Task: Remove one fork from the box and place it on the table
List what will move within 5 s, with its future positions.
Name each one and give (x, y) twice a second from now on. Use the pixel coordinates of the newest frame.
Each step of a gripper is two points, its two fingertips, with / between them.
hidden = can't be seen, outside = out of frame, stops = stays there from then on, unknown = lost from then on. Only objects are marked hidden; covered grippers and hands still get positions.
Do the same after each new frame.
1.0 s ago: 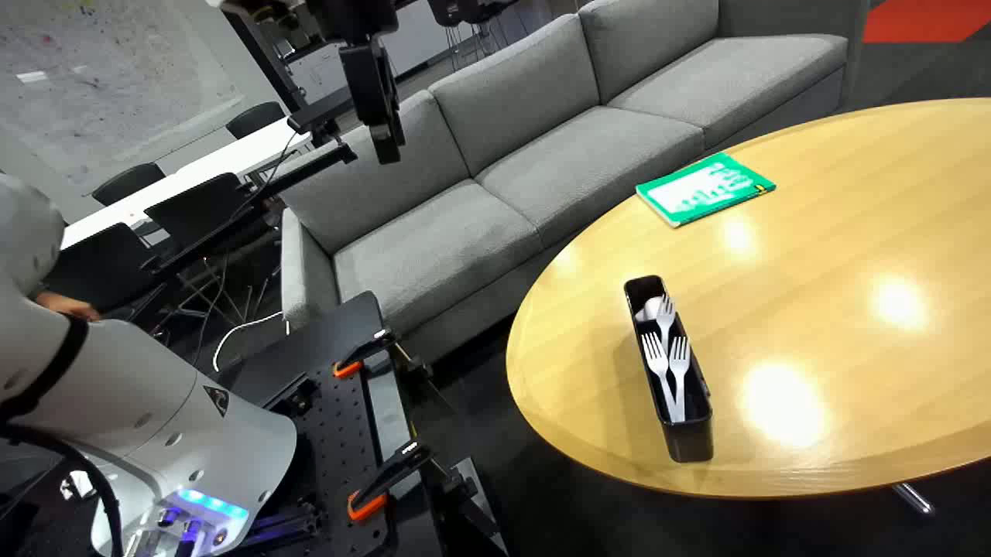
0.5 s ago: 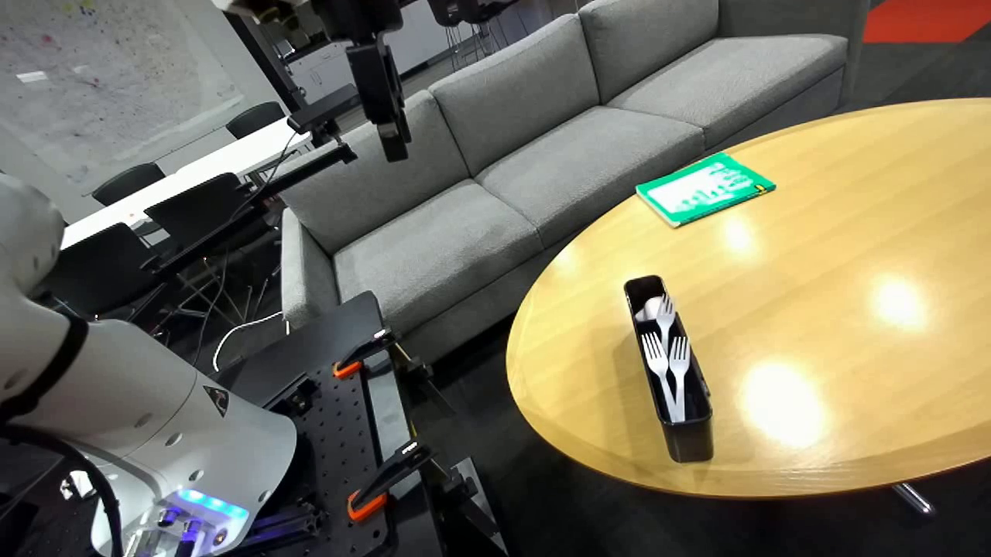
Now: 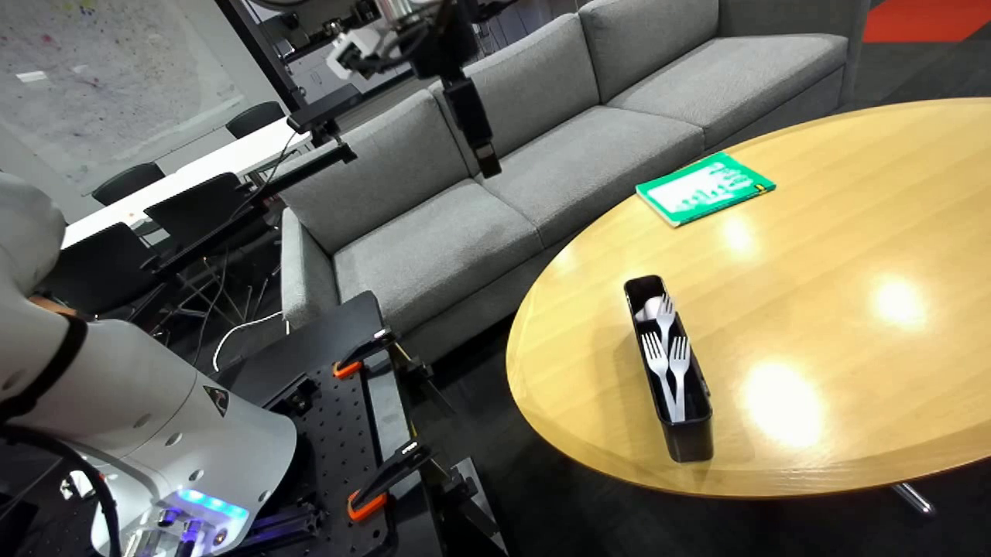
white plastic fork: (667, 339) (667, 339) (667, 339) (667, 339) (667, 339) (667, 339) (667, 339) (671, 340) (658, 302) (640, 255) (622, 207)
gripper: (495, 172)/(483, 154) (591, 233)/(578, 203) (626, 278)/(620, 244) (659, 289)/(655, 252) (660, 300)/(657, 262) (658, 312)/(656, 275) (663, 308)/(662, 290) (670, 304)/(670, 303) (670, 289)/(670, 287) (644, 235)/(644, 234) (606, 158)/(606, 157)

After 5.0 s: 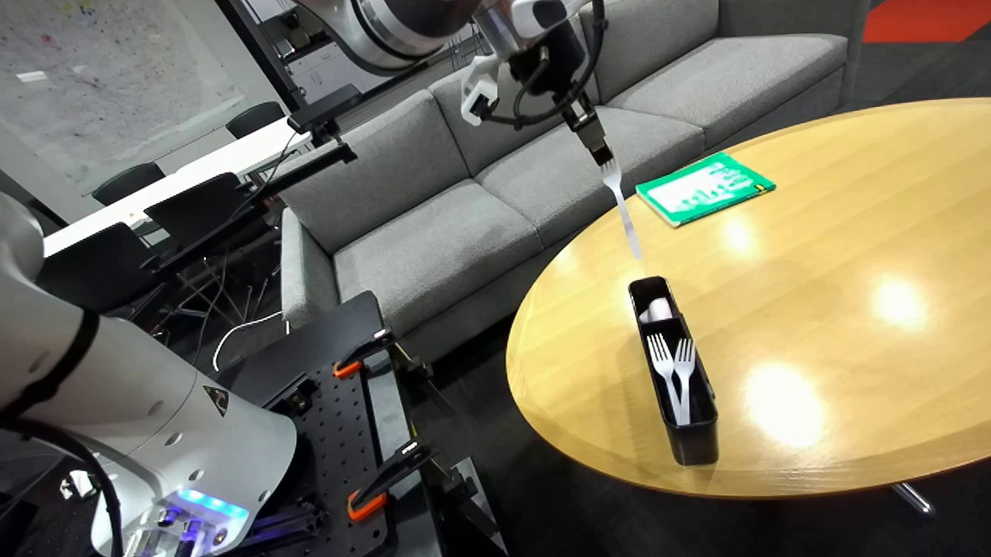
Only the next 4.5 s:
white plastic fork: (622, 207) (610, 196) (598, 186) (604, 193) (612, 203) (620, 231) (628, 262) (639, 278) (647, 278) (647, 278)
gripper: (606, 158)/(606, 157) (571, 149)/(570, 149) (567, 155)/(566, 155) (569, 156)/(569, 156) (578, 181)/(578, 182) (592, 217)/(592, 217) (596, 245)/(595, 245) (603, 237)/(593, 245) (596, 178)/(573, 196) (584, 140)/(555, 156)

